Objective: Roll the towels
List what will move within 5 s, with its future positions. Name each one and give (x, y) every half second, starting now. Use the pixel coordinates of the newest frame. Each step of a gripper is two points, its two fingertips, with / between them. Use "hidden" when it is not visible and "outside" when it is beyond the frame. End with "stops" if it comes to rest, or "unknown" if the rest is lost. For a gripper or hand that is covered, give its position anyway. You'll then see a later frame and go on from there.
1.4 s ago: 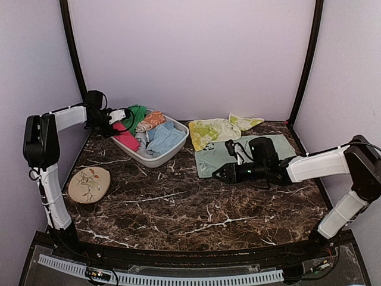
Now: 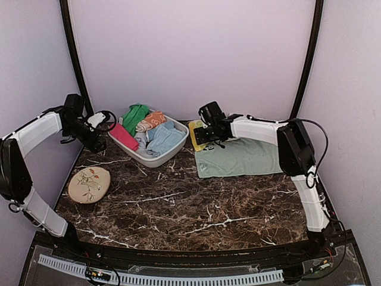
lime green crocodile towel: (219, 130) (219, 130) (219, 130) (220, 125) (221, 103) (209, 118) (172, 155) (152, 171) (183, 206) (194, 208) (194, 208)
robot's left gripper: (92, 134)/(106, 147) (89, 134)/(104, 147) (87, 140)/(102, 153) (88, 140)/(103, 153) (88, 141)/(103, 154) (88, 142)/(102, 155) (94, 142)/(108, 154) (92, 142)/(107, 152) (117, 163)/(126, 178) (140, 176)/(145, 193) (145, 180)/(149, 196)
robot's right gripper: (197, 138)/(212, 135) (204, 146)/(211, 144) (199, 138)/(211, 137) (203, 141)/(204, 141) (216, 89)/(217, 89) (221, 87)/(222, 87) (157, 130)/(158, 130) (146, 130)/(147, 130) (235, 201)/(242, 202) (241, 178)/(257, 178) (202, 197)/(214, 189)

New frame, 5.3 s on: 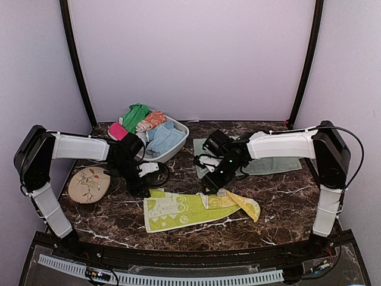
lime green crocodile towel: (194, 208) (194, 208) (195, 204) (191, 208) (195, 215) (196, 218) (194, 218) (193, 218) (193, 218) (193, 217) (192, 195)
robot's left gripper: (146, 184)/(149, 196) (148, 192)/(148, 193) (137, 189)/(137, 196) (146, 171)/(148, 181) (151, 184)/(153, 193) (147, 192)/(148, 203) (147, 186)/(148, 193) (149, 190)/(151, 196) (150, 190)/(152, 195) (153, 196)/(153, 197) (144, 154)/(145, 155)
robot's right gripper: (203, 194)/(213, 187) (210, 190)/(211, 190) (235, 178)/(235, 178) (242, 195)/(243, 195) (242, 229)/(242, 229) (243, 235)/(243, 235) (240, 229)/(240, 229) (240, 228)/(240, 228) (241, 226)/(241, 226) (239, 221)/(239, 221) (238, 191)/(238, 191)

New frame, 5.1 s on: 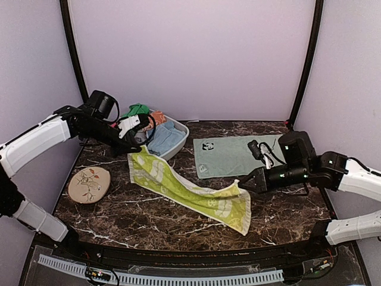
lime green crocodile towel: (192, 191) (175, 184) (178, 193) (182, 202) stops
robot's left gripper: (140, 150)/(141, 151) (111, 145)/(111, 146) (123, 176)/(123, 177) (131, 174)/(132, 175) (121, 164)/(129, 176) (126, 168)/(131, 176) (130, 170)/(137, 177) (131, 173)/(136, 177) (133, 172)/(134, 173) stops
robot's right gripper: (239, 186)/(239, 186) (248, 160)/(248, 160) (248, 178)/(249, 178) (244, 180)/(245, 181) (238, 172)/(249, 172) (240, 180)/(251, 178) (240, 181)/(247, 181) (239, 181)/(242, 181) (240, 180)/(240, 180) (236, 178)/(244, 177) (238, 181)/(239, 181)

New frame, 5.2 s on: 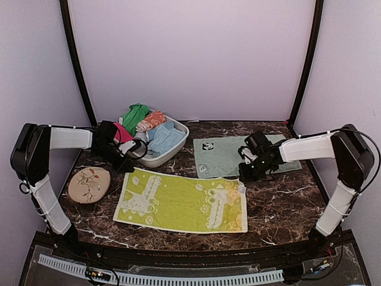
lime green crocodile towel: (182, 203) (183, 199) (183, 203) (181, 209) (181, 211) (182, 212) (183, 212) (183, 212) (183, 212) (184, 212) (206, 208)
robot's left gripper: (132, 170)/(133, 170) (131, 166)/(131, 167) (126, 177)/(127, 177) (124, 188)/(124, 189) (122, 196)/(122, 197) (118, 201)/(121, 209) (114, 191)/(117, 201) (121, 195)/(123, 204) (119, 196)/(122, 206) (119, 196)/(122, 206) (135, 198)/(137, 210)
robot's right gripper: (239, 179)/(240, 179) (245, 169)/(246, 169) (249, 189)/(249, 189) (251, 201)/(251, 201) (251, 210)/(252, 210) (248, 221)/(253, 220) (249, 222)/(257, 221) (243, 207)/(256, 206) (241, 207)/(253, 206) (244, 207)/(245, 207) (265, 195)/(265, 195)

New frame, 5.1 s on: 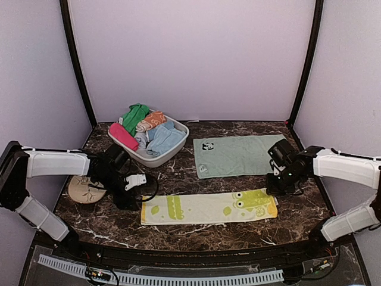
lime green crocodile towel: (210, 207) (203, 206) (186, 207) (177, 208) (174, 210) stops
robot's left gripper: (136, 195)/(138, 209) (121, 177)/(127, 192) (112, 178)/(119, 192) (110, 179)/(117, 193) (110, 181)/(116, 194) (123, 183)/(126, 197) (156, 203)/(153, 217) (169, 206)/(164, 220) (172, 209)/(169, 221) (168, 218)/(167, 220) (164, 216)/(164, 216)
robot's right gripper: (268, 193)/(268, 193) (234, 184)/(235, 184) (177, 190)/(178, 190) (155, 196)/(155, 196) (146, 199)/(156, 201) (177, 184)/(187, 187) (190, 192)/(199, 194) (195, 194)/(204, 195) (198, 195)/(206, 196) (199, 195)/(205, 196) (202, 197)/(208, 198)

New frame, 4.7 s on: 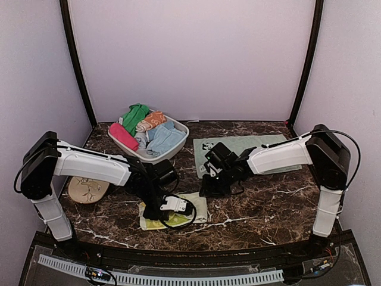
lime green crocodile towel: (173, 210) (173, 210) (173, 210) (173, 210) (173, 210) (173, 210) (173, 209) (174, 206) (175, 202) stops
robot's left gripper: (167, 218)/(167, 219) (158, 215)/(157, 216) (142, 221)/(136, 237) (142, 179)/(145, 192) (143, 197)/(146, 205) (143, 201)/(145, 207) (146, 197)/(147, 198) (152, 185)/(152, 186) (153, 189)/(153, 189) (163, 177)/(163, 177) (160, 183)/(161, 184)
robot's right gripper: (200, 195)/(206, 196) (202, 197)/(208, 198) (204, 197)/(210, 198) (205, 197)/(213, 198) (195, 184)/(206, 181) (193, 187)/(203, 181) (189, 193)/(195, 184) (193, 194)/(198, 188) (189, 189)/(193, 184) (186, 185)/(188, 182) (201, 198)/(202, 196)

